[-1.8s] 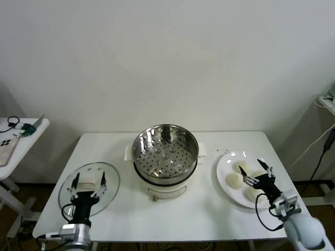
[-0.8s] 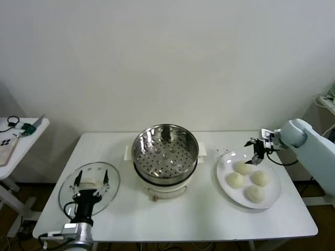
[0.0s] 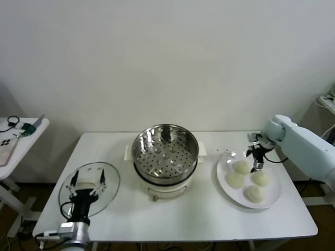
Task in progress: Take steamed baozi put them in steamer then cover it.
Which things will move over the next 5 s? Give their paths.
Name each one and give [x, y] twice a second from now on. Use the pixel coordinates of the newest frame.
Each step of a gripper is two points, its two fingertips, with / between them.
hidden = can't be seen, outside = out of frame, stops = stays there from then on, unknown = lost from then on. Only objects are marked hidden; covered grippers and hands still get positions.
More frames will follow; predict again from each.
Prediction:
white baozi: [242, 167] [242, 167] [241, 167] [241, 165] [230, 156] [206, 141] [185, 129] [179, 136] [172, 142] [170, 144] [170, 144]
robot's left gripper: [77, 173]/[101, 172] [76, 175]/[100, 174] [76, 176]/[99, 174] [76, 177]/[99, 176] [76, 179]/[100, 177] [80, 180]/[104, 179] [84, 181]/[107, 181] [84, 180]/[108, 180] [87, 178]/[110, 178] [88, 178]/[111, 178] [90, 177]/[113, 179]
robot's right gripper: [246, 158]/[249, 174] [242, 159]/[245, 175] [240, 160]/[244, 176] [240, 162]/[243, 174] [234, 147]/[238, 160] [205, 122]/[215, 134] [171, 129]/[186, 136] [161, 137]/[176, 141] [161, 144]/[177, 148] [160, 142]/[178, 147] [182, 123]/[198, 135]

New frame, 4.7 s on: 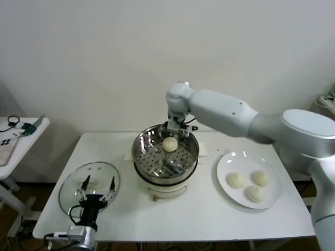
white baozi: [236, 180] [236, 180] [236, 180] [235, 180] [235, 180] [235, 180] [235, 177] [231, 159] [209, 122] [170, 132] [165, 141]
robot's right gripper: [165, 136]/[183, 142] [197, 122]/[211, 138] [229, 139]/[235, 157] [235, 163]/[240, 181] [235, 171]/[240, 188] [233, 173]/[237, 190] [233, 173]/[235, 187] [229, 152]/[231, 166] [205, 118]/[206, 132] [168, 131]/[168, 145] [153, 148]/[154, 162]

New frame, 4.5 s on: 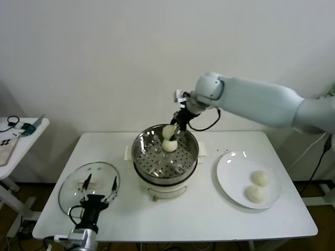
white baozi: [170, 132] [165, 141] [160, 149] [155, 157] stops
white baozi: [255, 194] [255, 194] [255, 194] [255, 194] [255, 194] [255, 194] [255, 194] [255, 194] [252, 187] [247, 175] [234, 158]
robot's right gripper: [168, 131]/[168, 145] [153, 148]/[154, 162] [154, 151]/[156, 167] [160, 143]/[163, 161] [199, 138]/[206, 157] [238, 161]/[245, 180] [252, 182]/[259, 201] [253, 184]/[260, 203] [249, 186]/[256, 203] [247, 183]/[253, 197] [229, 149]/[240, 162]

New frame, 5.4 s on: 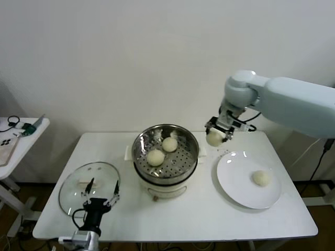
white baozi: [215, 138] [185, 141] [172, 159] [170, 169] stops
robot's left gripper: [92, 181]/[115, 182] [92, 181]/[115, 183] [90, 182]/[114, 184] [90, 182]/[113, 184] [90, 182]/[113, 184] [90, 181]/[113, 183] [86, 178]/[110, 179] stops
robot's right gripper: [207, 137]/[222, 146] [177, 143]/[194, 146] [163, 163]/[180, 163] [161, 174]/[179, 174] [160, 169]/[181, 168] [175, 142]/[195, 149] [219, 128]/[230, 145] [251, 149]/[257, 167] [262, 164]/[266, 181] [258, 169]/[262, 186] [257, 172]/[260, 187]

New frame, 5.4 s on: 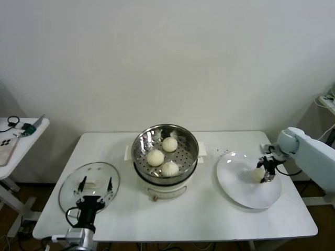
white baozi: [260, 175] [241, 144] [208, 126] [186, 132] [180, 145] [182, 153] stops
robot's left gripper: [85, 179]/[109, 180] [90, 177]/[114, 178] [95, 178]/[118, 180] [98, 175]/[121, 178] [99, 174]/[122, 176] [98, 174]/[121, 176] [96, 174]/[119, 176] [94, 174]/[117, 176] [92, 173]/[116, 175] [90, 171]/[114, 174] [84, 169]/[106, 177]
robot's right gripper: [256, 170]/[259, 184] [239, 141]/[241, 155] [207, 117]/[209, 131] [178, 127]/[180, 141] [178, 143]/[180, 157] [180, 150]/[182, 164] [180, 148]/[183, 164] [177, 136]/[179, 153] [173, 120]/[171, 138] [193, 110]/[182, 126] [221, 117]/[205, 127]

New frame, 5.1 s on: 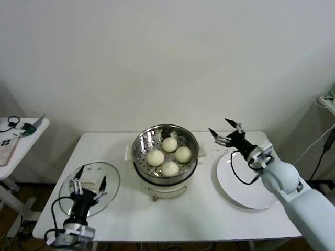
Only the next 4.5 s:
round glass lid: [89, 189] [89, 189] [89, 189] [89, 189] [90, 189] [91, 187] [82, 185] [78, 180] [92, 165] [106, 149]
robot's left gripper: [82, 168]/[103, 178] [75, 169]/[87, 182] [81, 174]/[88, 187] [81, 170]/[87, 183] [81, 166]/[86, 178] [86, 170]/[88, 175] [85, 171]/[85, 172] [69, 165]/[70, 166] [62, 144]/[64, 145] [96, 131]/[97, 132]
robot's right gripper: [226, 119]/[209, 129] [254, 137]/[235, 141] [266, 146]/[246, 150] [267, 150]/[247, 153] [266, 152]/[246, 155] [263, 153]/[244, 157] [264, 152]/[244, 156] [264, 150]/[244, 154] [259, 150]/[240, 155] [259, 151]/[240, 155]

